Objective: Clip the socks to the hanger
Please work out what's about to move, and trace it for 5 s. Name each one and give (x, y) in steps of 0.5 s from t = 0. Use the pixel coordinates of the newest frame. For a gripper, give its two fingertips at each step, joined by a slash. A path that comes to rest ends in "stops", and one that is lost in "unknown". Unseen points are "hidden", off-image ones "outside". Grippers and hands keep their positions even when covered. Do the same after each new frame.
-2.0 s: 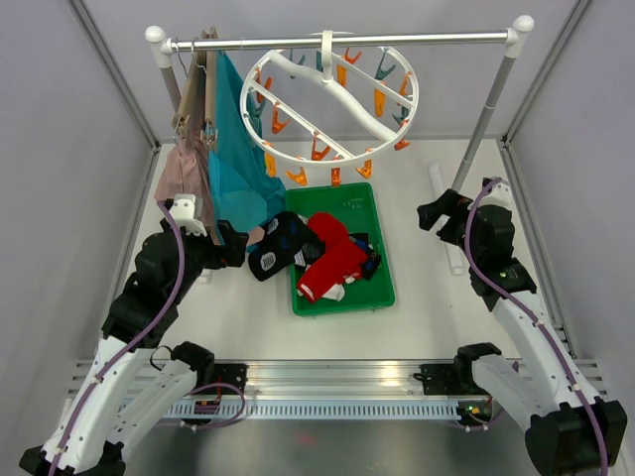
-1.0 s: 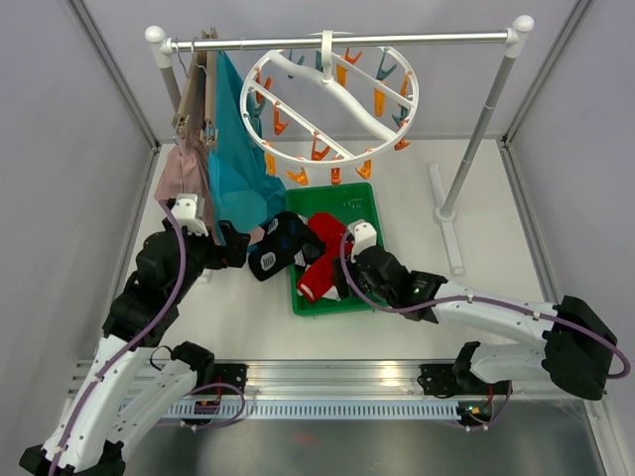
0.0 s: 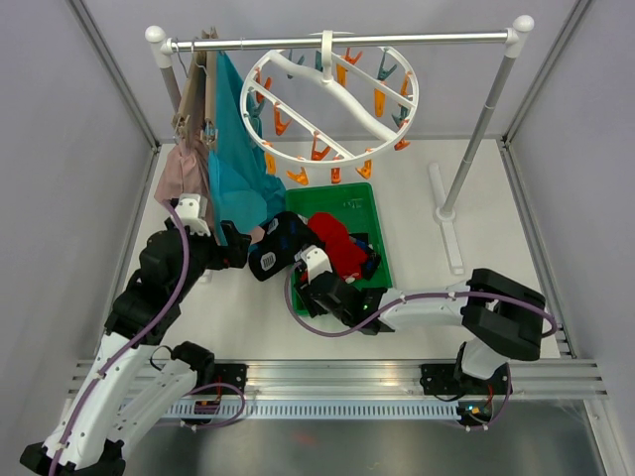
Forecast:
red Santa sock: (330, 270) (330, 270) (332, 265) (337, 257) (340, 249) (338, 242) (333, 239) (330, 238) (330, 237) (328, 237) (323, 238)
robot's left gripper: (214, 234)/(249, 236) (215, 235)/(249, 237) (238, 236)/(268, 244) (277, 234)/(300, 247) (299, 229)/(318, 253) (315, 245)/(336, 270) (314, 233)/(338, 250) (317, 230)/(337, 242) (329, 236)/(329, 236) (327, 237)/(327, 237) (318, 237)/(318, 237)
robot's right gripper: (305, 296)/(321, 284) (312, 286)/(315, 284) (318, 275)/(318, 275) (333, 258)/(333, 258) (349, 240)/(349, 240) (341, 233)/(341, 233) (339, 232)/(339, 232) (335, 234)/(335, 234) (334, 233)/(335, 233) (343, 227)/(363, 221) (351, 209)/(371, 194)

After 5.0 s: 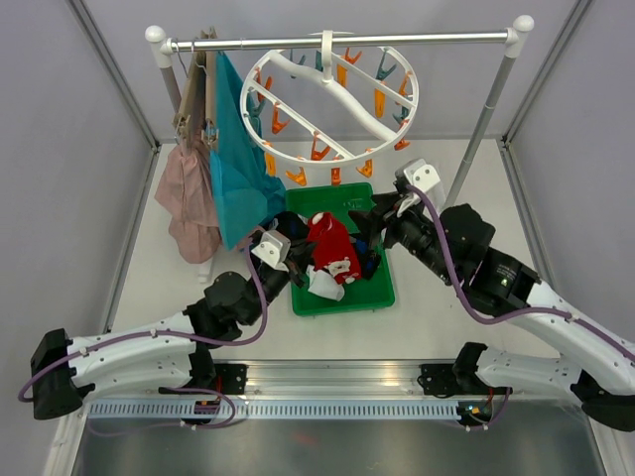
robot's right gripper: (350, 211)/(370, 197) (339, 212)/(351, 192) (334, 205)/(345, 185) (328, 192)/(340, 171) (323, 186)/(334, 166) (314, 199)/(324, 176) (339, 214)/(353, 191) (355, 199)/(372, 182) (351, 179)/(371, 162) (347, 166)/(367, 150) (345, 163)/(356, 155)

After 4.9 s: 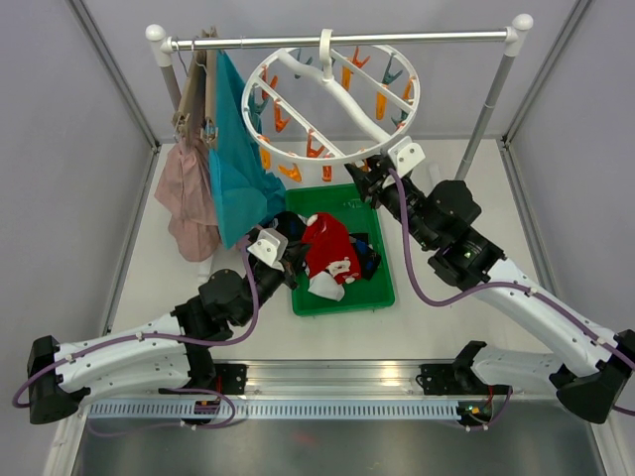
red Santa sock: (319, 240) (324, 237) (342, 223) (346, 220) (349, 221) (349, 221) (346, 219) (341, 217) (336, 218) (302, 213) (266, 211)
robot's left gripper: (311, 239)/(311, 239) (320, 236)/(320, 236) (341, 216)/(341, 216) (345, 213)/(345, 213) (349, 214)/(349, 214) (349, 210)/(349, 210) (350, 207)/(350, 207) (346, 205)/(346, 205) (337, 203)/(337, 203) (303, 200)/(303, 200) (253, 197)/(253, 197)
robot's right gripper: (346, 162)/(357, 154) (344, 165)/(353, 159) (344, 169)/(354, 165) (346, 168)/(356, 164) (346, 168)/(356, 164) (346, 168)/(356, 164) (343, 168)/(353, 164) (340, 170)/(350, 166) (336, 178)/(356, 170) (356, 191)/(383, 182) (347, 224)/(369, 216)

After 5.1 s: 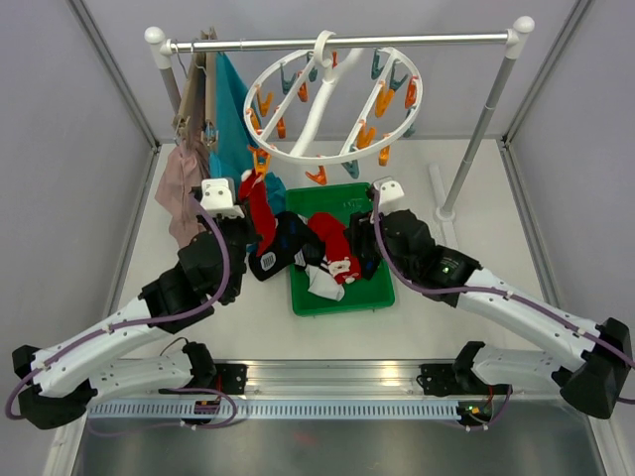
red Santa sock: (258, 210) (270, 201) (288, 201) (299, 204) (295, 208) (300, 208) (302, 206) (300, 201) (285, 202) (294, 201) (293, 202)
red Santa sock: (334, 245) (334, 245) (334, 245) (334, 245) (334, 245) (334, 245) (334, 245) (334, 245) (333, 239) (343, 242) (351, 245)
robot's left gripper: (246, 197)/(246, 197) (239, 199)/(244, 198) (244, 199)/(251, 198) (253, 200)/(259, 200) (284, 209)/(295, 217) (304, 218)/(315, 230) (311, 224)/(322, 235) (312, 225)/(324, 237) (313, 225)/(324, 237) (326, 233)/(339, 247) (325, 234)/(342, 254)
robot's right gripper: (345, 232)/(365, 225) (345, 269)/(358, 263) (341, 281)/(353, 275) (347, 280)/(347, 280) (350, 262)/(350, 262) (346, 272)/(352, 269) (343, 280)/(355, 275) (347, 283)/(352, 281) (352, 272)/(352, 272) (358, 252)/(358, 252) (361, 235)/(361, 235)

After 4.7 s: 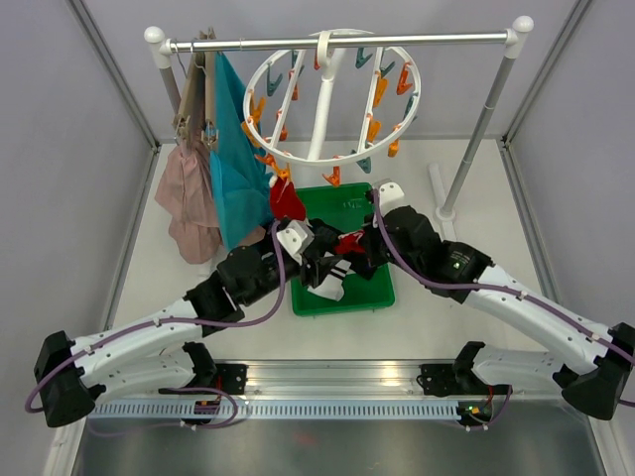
red Santa sock: (349, 244) (352, 245) (349, 248) (346, 250) (343, 251) (339, 248) (329, 240) (323, 238) stops
robot's left gripper: (325, 236)/(341, 255) (325, 233)/(342, 253) (327, 222)/(345, 243) (334, 223)/(349, 243) (344, 236)/(344, 236) (334, 231)/(334, 231) (323, 223)/(323, 223) (319, 221)/(319, 221) stops
robot's right gripper: (360, 241)/(360, 241) (361, 233)/(361, 233) (358, 236)/(358, 236) (354, 236)/(354, 236) (350, 238)/(356, 234) (359, 215)/(377, 204) (344, 196)/(362, 181) (328, 191)/(347, 175) (325, 180)/(346, 165) (323, 177)/(343, 162) (324, 175)/(335, 167)

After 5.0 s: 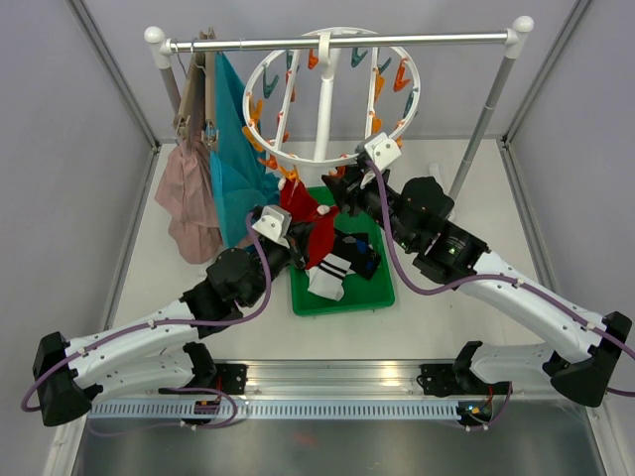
red Santa sock: (320, 235) (319, 234) (318, 233) (316, 227) (316, 216) (319, 213) (320, 212) (317, 212) (321, 212) (326, 212) (328, 211)
robot's left gripper: (315, 219)/(315, 219) (312, 218)/(312, 218) (312, 218)/(312, 218) (308, 213)/(308, 213) (308, 201)/(308, 201) (313, 197)/(313, 197) (315, 197)/(315, 197) (314, 196)/(314, 196) (318, 196)/(318, 196) (324, 197)/(324, 197) (326, 195)/(326, 195)

